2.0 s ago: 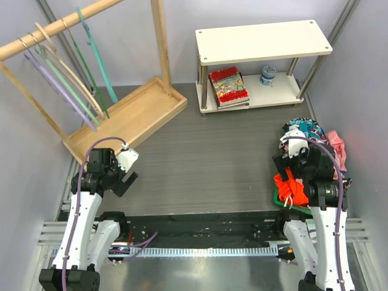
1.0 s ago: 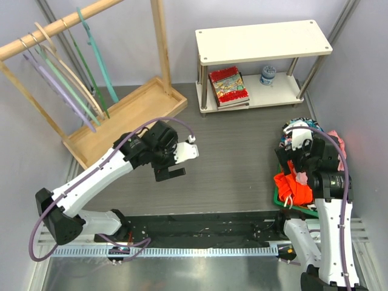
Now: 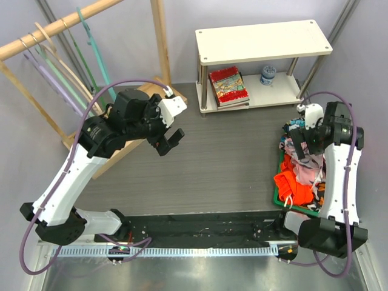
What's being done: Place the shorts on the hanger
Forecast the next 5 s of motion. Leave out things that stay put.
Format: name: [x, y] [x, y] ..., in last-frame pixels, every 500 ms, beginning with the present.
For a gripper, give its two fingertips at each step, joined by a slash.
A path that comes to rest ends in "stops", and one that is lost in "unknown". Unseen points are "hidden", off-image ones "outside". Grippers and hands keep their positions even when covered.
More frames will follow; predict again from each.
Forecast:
pink shark-print shorts: [308, 164] [308, 162] [308, 137] [278, 119] [226, 142] [212, 140] [205, 142] [205, 143] [202, 143] [200, 144] [200, 149]
robot's left gripper: [165, 120]/[179, 143] [166, 127]/[179, 149] [167, 124]/[181, 144] [171, 126]/[186, 146] [168, 150]/[178, 172] [190, 153]/[195, 175] [189, 149]/[196, 165] [181, 159]/[181, 159] [163, 153]/[163, 153] [155, 135]/[159, 139] [181, 154]/[184, 174]
robot's right gripper: [299, 155]/[323, 147] [312, 166]/[318, 164] [327, 135]/[327, 135] [278, 130]/[278, 130] [229, 139]/[237, 142] [230, 142]/[241, 144] [219, 148]/[229, 148] [221, 158]/[221, 158] [233, 147]/[233, 147] [238, 155]/[238, 155] [233, 160]/[233, 160]

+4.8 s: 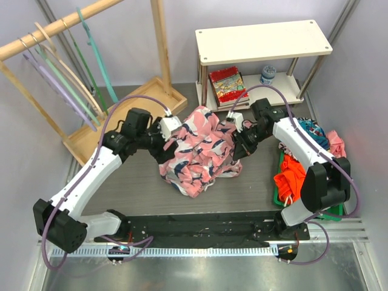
pink shark-print shorts: [200, 150] [200, 148] [201, 146] [201, 146] [202, 145] [205, 133] [204, 139] [202, 164] [201, 182] [202, 158] [202, 145]
robot's left gripper: [166, 140]/[175, 156] [190, 180]/[185, 202] [191, 188]/[191, 189] [187, 152]/[187, 153] [185, 148]/[185, 148] [181, 124]/[181, 124] [157, 102]/[157, 103] [166, 111]/[167, 111] [169, 153]/[169, 153] [174, 118]/[175, 118] [168, 138]/[168, 139]
robot's right gripper: [234, 159]/[234, 159] [232, 160]/[233, 159] [231, 164]/[235, 160] [239, 171]/[248, 156] [237, 168]/[243, 158] [243, 130]/[243, 129] [261, 109]/[261, 109] [249, 123]/[249, 123] [242, 152]/[242, 152] [236, 111]/[236, 111] [244, 145]/[245, 144]

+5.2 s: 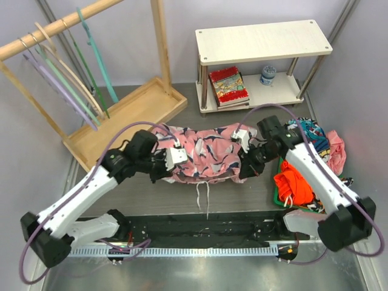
teal plastic hanger: [99, 59] [99, 59] [99, 59] [99, 59] [99, 59] [99, 58] [98, 57] [100, 50] [102, 44] [109, 36] [128, 40]
robot's left gripper: [172, 174]/[172, 174] [173, 172]/[173, 172] [173, 144]/[183, 162] [152, 81]/[175, 100] [49, 43]/[90, 44] [31, 70]/[69, 64] [39, 72]/[76, 67] [40, 75]/[76, 69] [40, 77]/[75, 70] [54, 74]/[88, 71] [71, 72]/[102, 71]
robot's right gripper: [240, 176]/[240, 176] [236, 174]/[236, 174] [230, 150]/[241, 140] [216, 101]/[231, 91] [168, 74]/[182, 64] [112, 96]/[131, 80] [110, 90]/[129, 77] [114, 88]/[123, 82] [119, 76]/[123, 74] [127, 69]/[130, 67] [150, 66]/[153, 63]

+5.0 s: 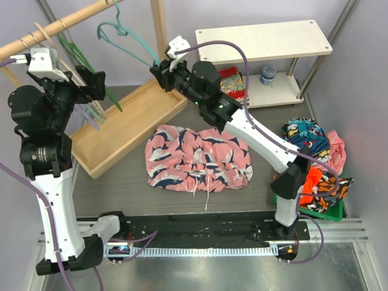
teal plastic hanger: [129, 41] [187, 73] [217, 122] [207, 151] [203, 165] [206, 173] [213, 173] [219, 173] [235, 168] [236, 163] [232, 164]
robot's left gripper: [73, 71]/[103, 71] [115, 76]/[138, 86] [169, 108]/[180, 127] [178, 142]/[179, 155] [175, 161]/[175, 162] [177, 164]/[177, 165] [183, 161]/[183, 162] [179, 155]/[183, 172] [173, 160]/[176, 168] [171, 161]/[176, 168] [172, 163]/[175, 166]
robot's right gripper: [152, 67]/[155, 65] [214, 98]/[217, 95] [243, 146]/[245, 143] [241, 169]/[243, 165] [231, 178]/[240, 158] [214, 168]/[218, 155] [205, 162]/[206, 158] [214, 163]/[214, 162] [228, 162]/[228, 161] [225, 157]/[226, 156] [222, 158]/[223, 157]

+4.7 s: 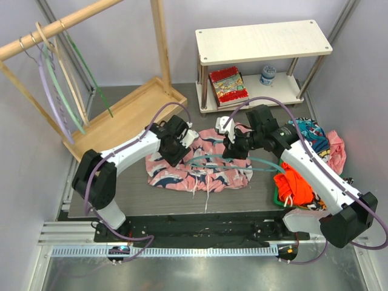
teal plastic hanger: [233, 161] [232, 167] [232, 173] [229, 169] [223, 168] [216, 168] [209, 169] [206, 169] [205, 170] [204, 172] [201, 174]
robot's left gripper: [171, 160]/[176, 166] [173, 166]/[175, 168] [172, 169]/[175, 173] [175, 175]/[175, 175] [176, 175]/[176, 175] [178, 175]/[178, 175] [178, 170]/[181, 175] [175, 160]/[179, 175] [188, 165]/[189, 179] [190, 172]/[190, 173] [187, 175]/[187, 175]
robot's right gripper: [223, 155]/[223, 154] [222, 162]/[222, 160] [223, 168]/[223, 167] [222, 163]/[222, 162] [217, 161]/[217, 160] [207, 164]/[206, 163] [199, 167]/[199, 166] [197, 165]/[197, 164] [195, 167]/[195, 166] [197, 169]/[197, 167] [218, 152]/[223, 142]

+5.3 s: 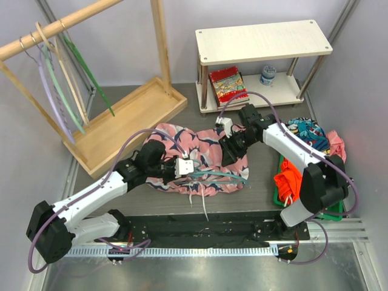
teal plastic hanger: [200, 175] [198, 173] [193, 167] [193, 165] [194, 164] [196, 162] [200, 160] [205, 159] [207, 158] [209, 157] [210, 156]
robot's left gripper: [186, 175]/[186, 176] [184, 173]/[184, 174] [177, 170]/[177, 171] [172, 169]/[172, 170] [171, 168]/[171, 168] [172, 165]/[172, 165] [176, 166]/[176, 166] [183, 161]/[183, 161] [186, 156]/[186, 157] [187, 157]/[187, 158] [183, 155]/[184, 158]
robot's right gripper: [222, 165]/[227, 160] [226, 175]/[230, 172] [236, 170]/[236, 170] [244, 167]/[244, 167] [247, 170]/[247, 170] [246, 167]/[246, 167] [246, 163]/[246, 163] [241, 161]/[243, 158] [229, 147]/[235, 135] [205, 157]/[208, 147] [202, 152]/[202, 152]

